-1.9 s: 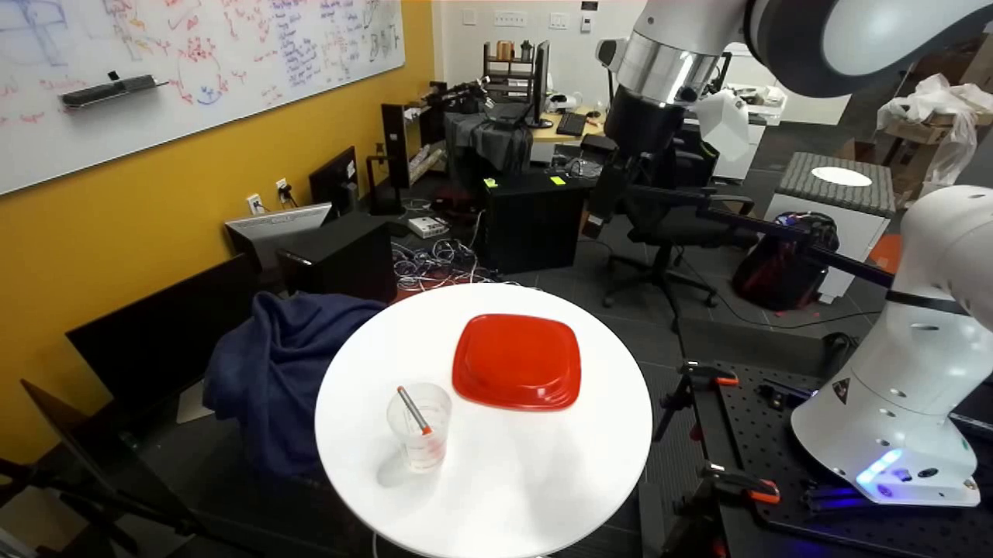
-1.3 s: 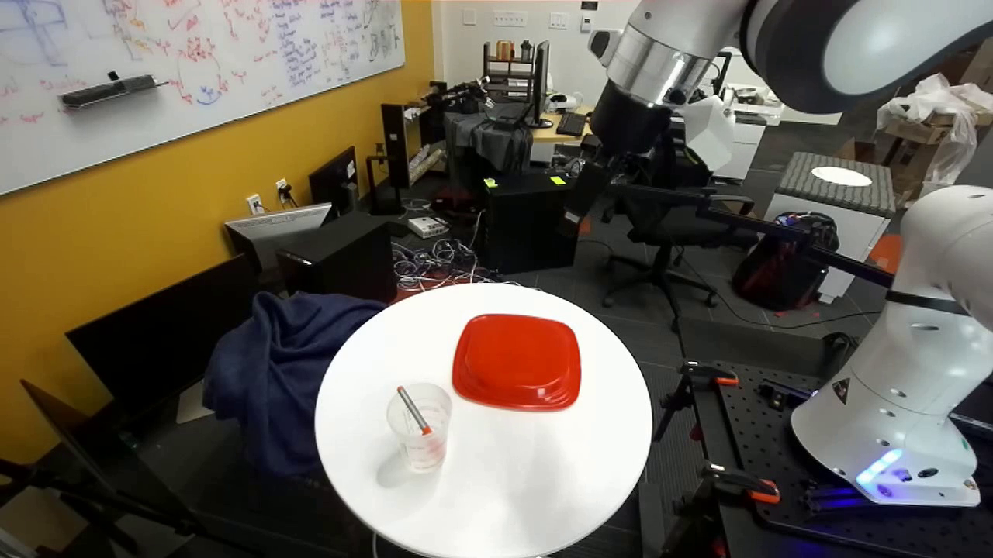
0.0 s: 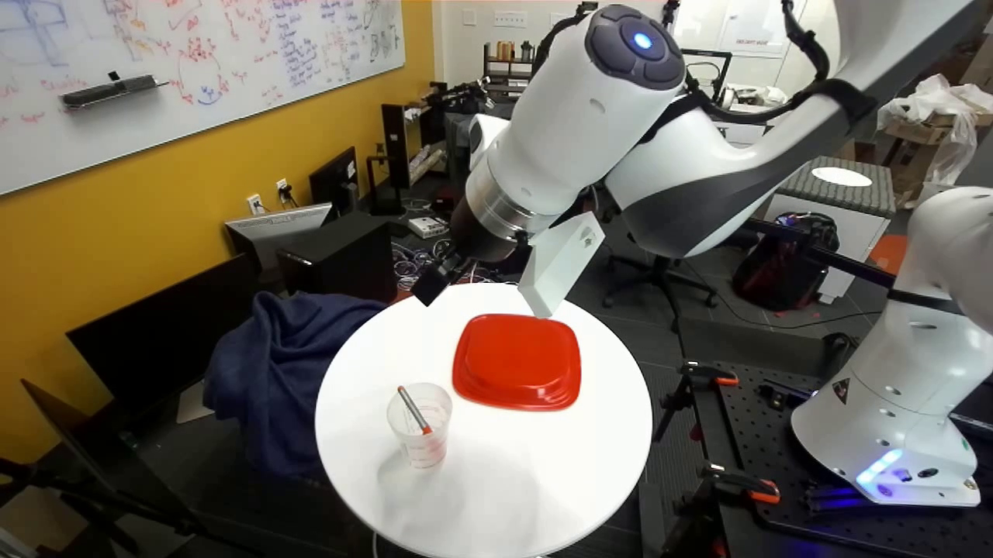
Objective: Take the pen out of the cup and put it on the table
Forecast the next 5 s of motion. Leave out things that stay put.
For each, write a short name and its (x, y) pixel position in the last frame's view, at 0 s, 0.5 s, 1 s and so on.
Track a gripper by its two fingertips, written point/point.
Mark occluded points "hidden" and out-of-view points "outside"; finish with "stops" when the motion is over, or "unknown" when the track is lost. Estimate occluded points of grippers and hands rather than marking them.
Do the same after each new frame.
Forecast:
gripper: (462, 257)/(423, 297) (440, 274)/(400, 315) (440, 274)/(400, 315) (434, 298)/(394, 338) (414, 331)/(376, 372) (411, 361)/(372, 403) (425, 384)/(385, 427) (434, 386)/(395, 423) (439, 375)/(405, 409) (432, 381)/(407, 408) (427, 389)/(407, 412)

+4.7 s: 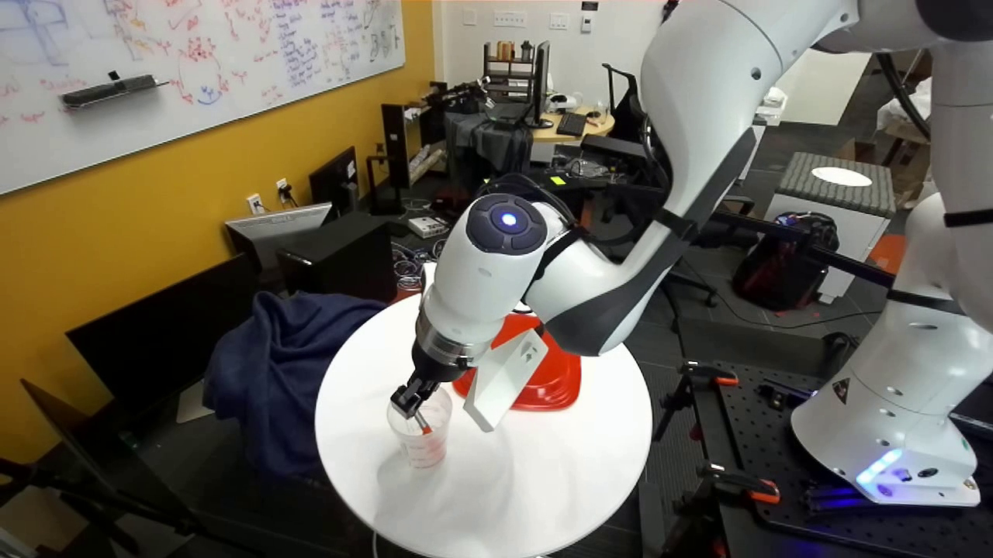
orange-capped gray pen: (419, 418) (419, 418) (419, 418) (419, 418) (417, 417) (413, 421) (409, 421) (404, 420) (402, 416) (411, 397) (417, 377)
gripper: (428, 387)/(407, 411) (423, 390)/(404, 413) (418, 392)/(400, 414) (418, 394)/(402, 416) (413, 397)/(398, 420) (405, 412)/(400, 419) (401, 418)/(397, 425) (397, 414)/(392, 421) (395, 409)/(390, 417) (402, 386)/(396, 393) (410, 365)/(404, 372)

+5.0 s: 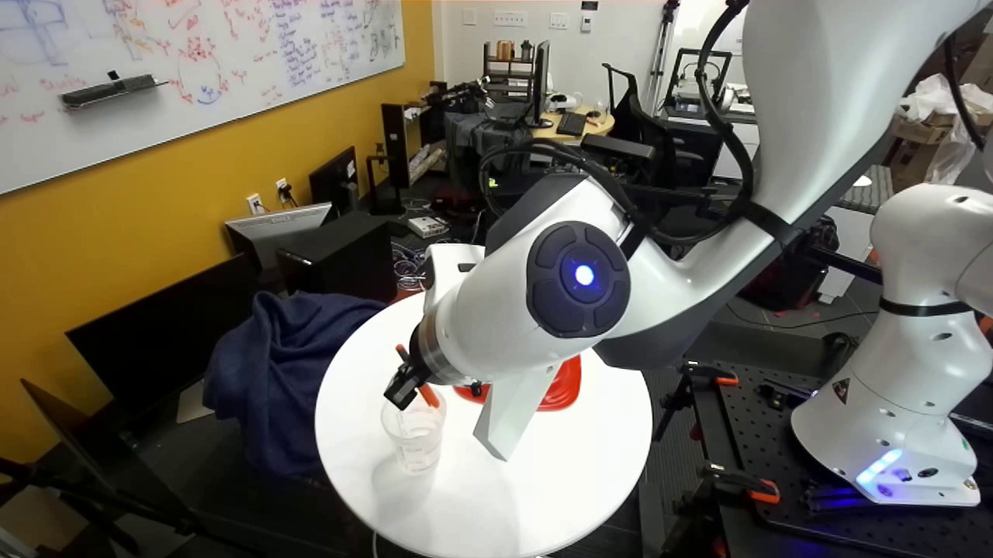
orange-capped gray pen: (417, 377) (428, 342) (449, 305) (472, 269) (490, 240) (495, 235) (501, 232) (508, 230) (516, 227) (521, 231) (523, 239)
gripper: (410, 365)/(404, 372) (423, 332)/(416, 338) (444, 289)/(438, 293) (470, 252)/(464, 256) (491, 220)/(485, 223) (496, 216)/(491, 218) (500, 216)/(494, 218) (515, 205)/(509, 207) (518, 200)/(513, 202) (518, 224)/(514, 226) (528, 232)/(524, 235)

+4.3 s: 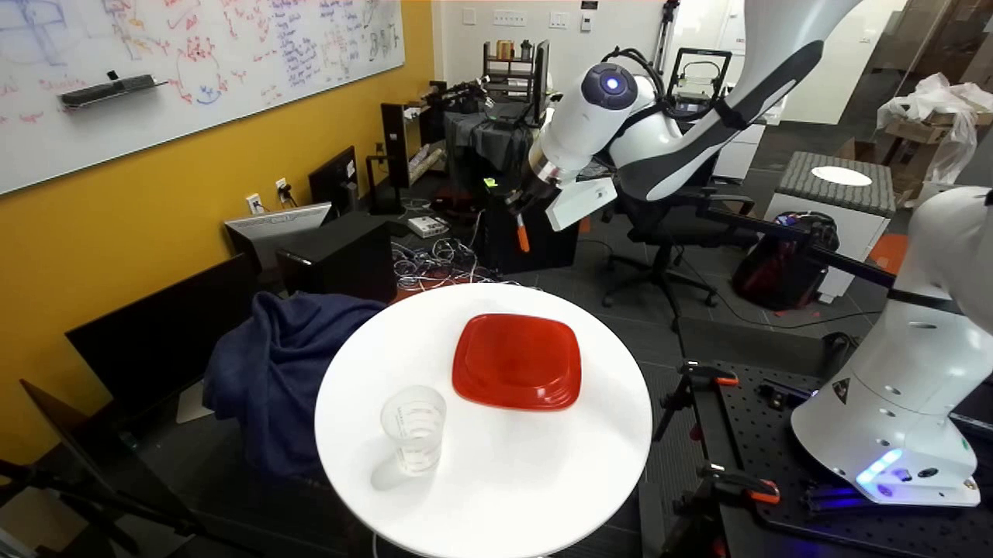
orange-capped gray pen: (520, 226) (522, 235) (524, 244) (526, 253) (525, 260) (525, 267) stops
gripper: (517, 210)/(513, 213) (521, 232)/(517, 235) (529, 226)/(525, 230) (518, 242)/(516, 245) (521, 259)/(518, 263) (518, 258)/(516, 262) (513, 259)/(511, 263) stops

